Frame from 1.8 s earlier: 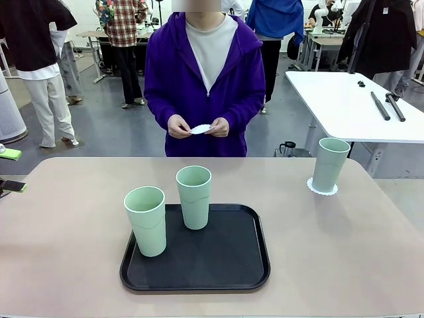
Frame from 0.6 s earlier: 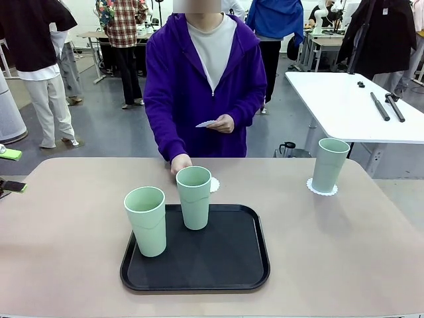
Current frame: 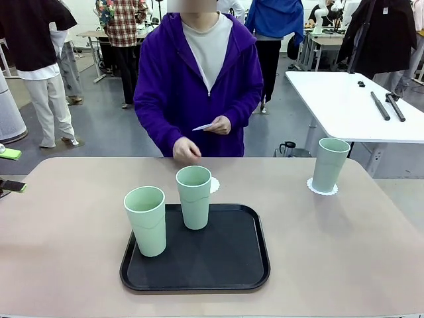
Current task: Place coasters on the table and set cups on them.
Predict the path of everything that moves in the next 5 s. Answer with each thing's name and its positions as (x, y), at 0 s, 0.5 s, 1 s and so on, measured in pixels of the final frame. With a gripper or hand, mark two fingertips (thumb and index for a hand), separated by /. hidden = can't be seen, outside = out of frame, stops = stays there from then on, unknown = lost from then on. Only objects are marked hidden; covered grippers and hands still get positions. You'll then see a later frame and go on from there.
white scalloped coaster: (204, 127) (192, 138) (191, 139) (189, 140) (197, 136) (202, 134) stops
hand on the left: (200, 155)/(197, 160) (187, 138)/(187, 142) (185, 138)/(184, 143) (184, 138)/(182, 144) (191, 134)/(190, 139) (196, 133)/(194, 137) (197, 133)/(198, 136) (195, 133)/(196, 136) stops
hand on the right: (212, 123)/(204, 129) (201, 136)/(197, 142) (199, 137)/(196, 142) (197, 137)/(194, 142) (205, 135)/(202, 140) (210, 133)/(207, 138) (213, 131)/(209, 136) stops
robot's right gripper: outside outside outside outside outside (390, 147)/(396, 134) (318, 146)/(309, 155) (292, 170)/(282, 183) (293, 166)/(283, 179) (272, 159)/(269, 173) (258, 170)/(260, 189)

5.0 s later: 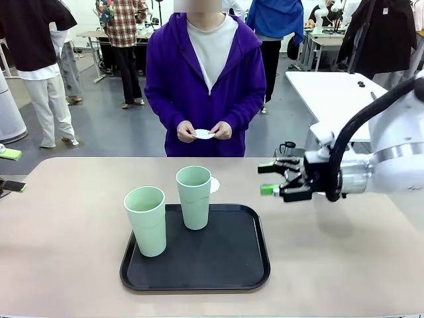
robot's right gripper: (258, 170)/(260, 189) (236, 190)/(237, 210) (221, 188)/(221, 206) (221, 188)/(221, 206) (217, 192)/(218, 210) (212, 201)/(214, 220) (210, 203)/(211, 222) (205, 202)/(206, 220) (198, 200)/(200, 219) (193, 201)/(194, 220) (189, 200)/(191, 219)

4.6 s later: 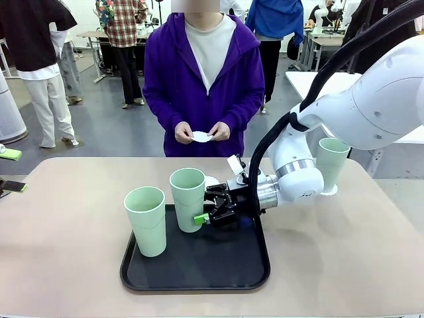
light green cup: (188, 199) (187, 200) (186, 200) (186, 194) (191, 163) (197, 135) (205, 127) (208, 127) (206, 133) (207, 143) (207, 152)
robot's right gripper: (192, 201)/(194, 220) (187, 201)/(189, 219) (180, 204)/(182, 219) (177, 210)/(177, 211) (184, 172)/(184, 188) (192, 136)/(190, 150) (195, 135)/(193, 148) (202, 132)/(201, 142) (199, 136)/(199, 146) (201, 148)/(200, 157) (202, 155)/(201, 165)

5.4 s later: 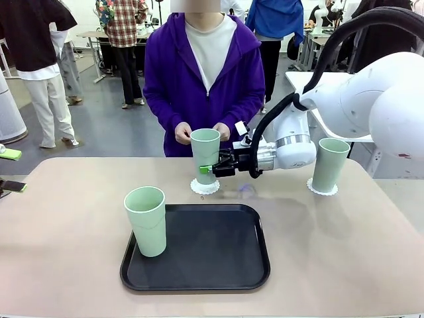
light green cup: (205, 156) (206, 159) (206, 162) stops
robot's right gripper: (201, 159)/(200, 169) (200, 163)/(200, 173) (200, 166)/(200, 176) (202, 167)/(202, 179) (202, 170)/(201, 182) (205, 171)/(204, 182) (210, 165)/(209, 177) (212, 166)/(211, 178) (212, 168)/(210, 179) (211, 170)/(208, 180) (217, 171)/(213, 181)

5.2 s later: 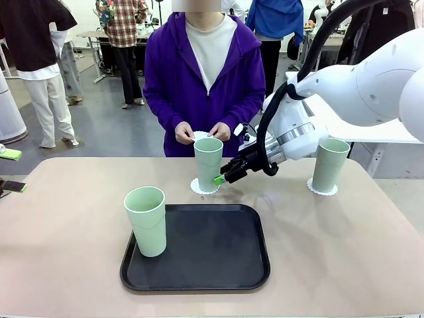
robot's right gripper: (220, 172)/(216, 182) (245, 156)/(234, 165) (269, 132)/(249, 142) (262, 134)/(241, 142) (262, 132)/(241, 141) (262, 132)/(241, 141) (262, 132)/(241, 141) (331, 129)/(304, 133) (396, 166)/(364, 165) (401, 164)/(385, 143) (393, 157)/(404, 128)

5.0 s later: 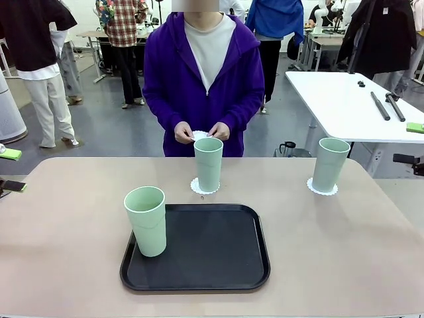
white scalloped coaster: (201, 136) (201, 136) (203, 137) (168, 145) (112, 164) (97, 178) (82, 191) (76, 196) stops
hand on the left: (193, 136)/(193, 140) (194, 136)/(193, 140) (197, 136)/(195, 140) (160, 141)/(157, 144) (118, 152)/(109, 155) (136, 155)/(129, 160) (155, 158)/(150, 166) outside outside outside outside
hand on the right: (208, 134)/(211, 139) (209, 134)/(211, 139) (212, 135)/(214, 139) (207, 129)/(206, 136) (202, 122)/(196, 133) outside outside outside outside outside outside
robot's left gripper: (18, 157)/(23, 187) (18, 157)/(23, 187) (18, 157)/(23, 187) (18, 157)/(23, 187) (18, 157)/(23, 187) (18, 157)/(23, 187) (18, 157)/(23, 187) (19, 151)/(25, 174) (25, 136)/(37, 138) (70, 172)/(78, 154) (79, 187)/(87, 165)
robot's right gripper: (393, 157)/(404, 128) (392, 168)/(401, 140) stops

